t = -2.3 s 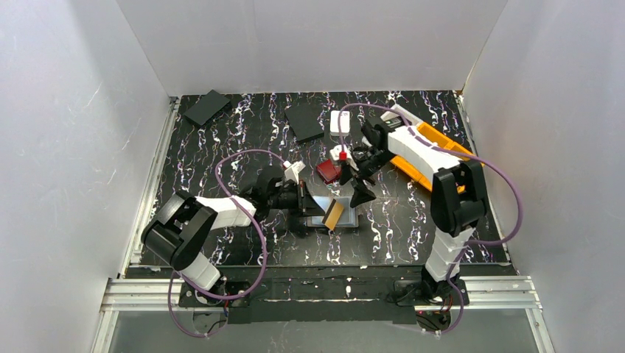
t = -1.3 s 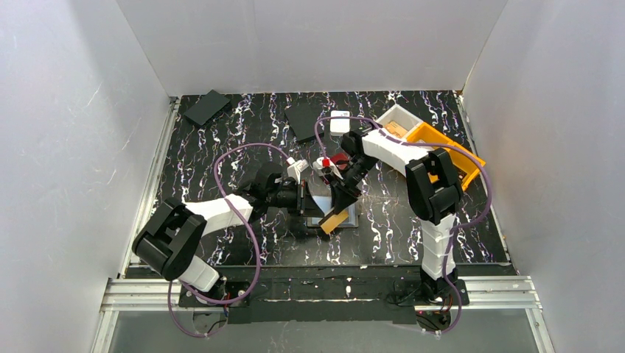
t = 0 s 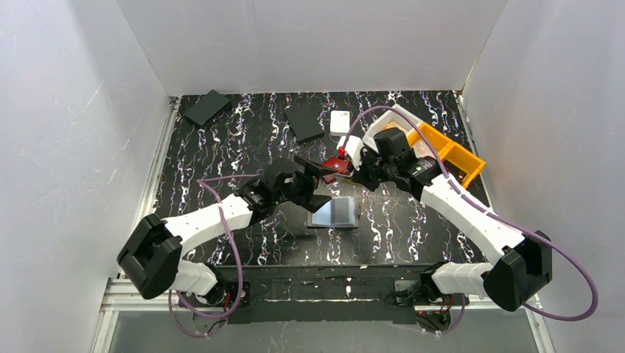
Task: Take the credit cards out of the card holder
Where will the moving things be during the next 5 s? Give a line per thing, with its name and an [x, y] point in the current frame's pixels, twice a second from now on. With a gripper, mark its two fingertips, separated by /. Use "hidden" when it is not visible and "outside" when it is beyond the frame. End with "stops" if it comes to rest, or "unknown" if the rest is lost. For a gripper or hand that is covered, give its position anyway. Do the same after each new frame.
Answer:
orange credit card: [338, 176] [335, 187] [332, 199] [329, 207] [328, 212] [329, 212] [330, 201] [330, 190] [332, 195] [333, 196] [332, 187]
robot's left gripper: [331, 196]/[336, 170] [340, 184]/[340, 183] [329, 191]/[330, 190] [328, 206]/[328, 206] [332, 208]/[332, 208] [335, 205]/[335, 206] [312, 188]/[324, 201] [309, 196]/[320, 201] [324, 188]/[331, 192] [328, 196]/[332, 200] [323, 195]/[325, 196]
robot's right gripper: [351, 179]/[351, 179] [348, 187]/[348, 187] [353, 210]/[351, 181] [357, 219]/[345, 188] [340, 218]/[338, 198] [334, 204]/[334, 204] [338, 199]/[338, 199] [340, 182]/[340, 182] [339, 189]/[339, 189] [340, 186]/[340, 186] [342, 179]/[342, 179]

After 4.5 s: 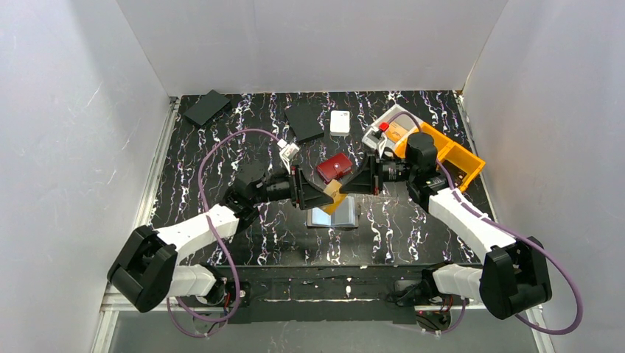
orange credit card: [333, 197] [332, 186] [333, 190] [327, 210] [338, 197] [353, 176] [368, 156] [381, 135] [390, 123] hidden hidden
robot's left gripper: [329, 196]/[333, 200] [323, 195]/[325, 197] [325, 197]/[325, 197] [317, 210]/[318, 210] [313, 221]/[314, 221] [308, 208]/[313, 218] [259, 193]/[281, 207] [250, 195]/[274, 208] stops
robot's right gripper: [339, 188]/[339, 188] [341, 179]/[341, 179] [343, 186]/[344, 182] [344, 205]/[339, 188] [337, 219]/[333, 213] [333, 216]/[333, 216] [403, 141]/[403, 141] [400, 127]/[400, 127] [392, 130]/[392, 130] [388, 135]/[388, 135] [381, 140]/[384, 138]

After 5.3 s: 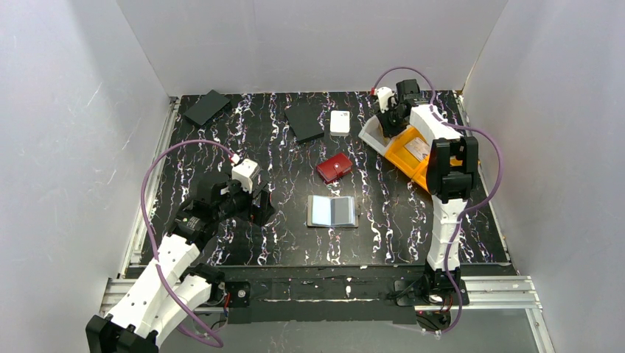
robot's left gripper: [251, 197]/[275, 209] [251, 197]/[275, 209] [251, 197]/[275, 209] [252, 197]/[275, 210] [252, 197]/[276, 210] [265, 200]/[287, 205] [288, 211]/[307, 211] [300, 217]/[325, 221] [302, 215]/[328, 219] [321, 208]/[342, 213] [329, 210]/[347, 214]
robot's right gripper: [384, 136]/[387, 134] [389, 130]/[389, 130] [390, 128]/[390, 128] [392, 127]/[395, 125] [397, 123]/[402, 120] [391, 136]/[405, 125] [382, 172]/[394, 156] [383, 182]/[395, 167] [385, 182]/[398, 167] stops

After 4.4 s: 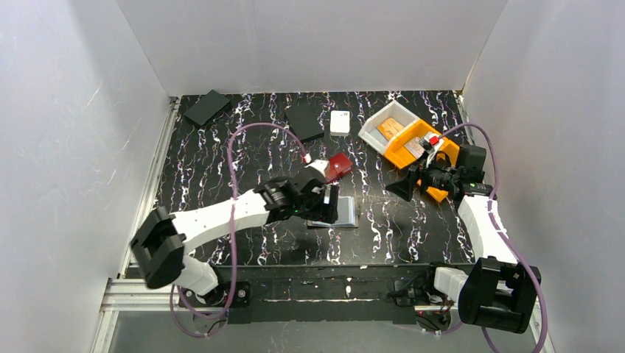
open grey-blue card holder: [332, 212] [332, 212] [332, 212] [330, 212] [323, 212] [316, 212] stops
robot's left gripper: [314, 212]/[336, 216] [329, 209]/[346, 213] [332, 209]/[351, 213] [330, 212]/[348, 215] [334, 214]/[344, 215] [318, 212]/[326, 212] [314, 213]/[321, 211] [308, 208]/[309, 208] [308, 214]/[309, 214] stops
robot's right gripper: [386, 185]/[399, 171] [386, 186]/[399, 172] [386, 187]/[399, 173] [386, 187]/[399, 174] [386, 188]/[398, 174] [385, 189]/[397, 176] [355, 206]/[360, 192] [330, 206]/[332, 205] [326, 210]/[328, 209] [329, 207]/[333, 207] [329, 207]/[333, 207]

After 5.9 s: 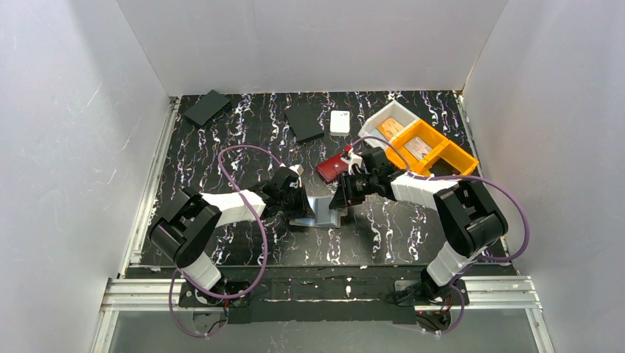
gold card with black stripe: hidden hidden hidden hidden hidden hidden hidden [328, 209] hidden [315, 217] [315, 217]
robot's left gripper: [313, 216]/[314, 215] [314, 216]/[314, 215] [314, 216]/[315, 216] [317, 217]/[317, 217] [320, 218]/[321, 218] [320, 219]/[321, 218] [320, 219]/[321, 218] [320, 219]/[321, 218] [313, 222]/[318, 221] [301, 226]/[309, 223] [276, 218]/[293, 210]
robot's right gripper: [329, 206]/[333, 206] [328, 208]/[333, 208] [325, 205]/[330, 206] [326, 203]/[332, 204] [324, 199]/[329, 199] [328, 204]/[335, 204] [330, 207]/[337, 206] [325, 207]/[329, 206] [321, 213]/[325, 213] [308, 217]/[311, 216] [300, 226]/[304, 224]

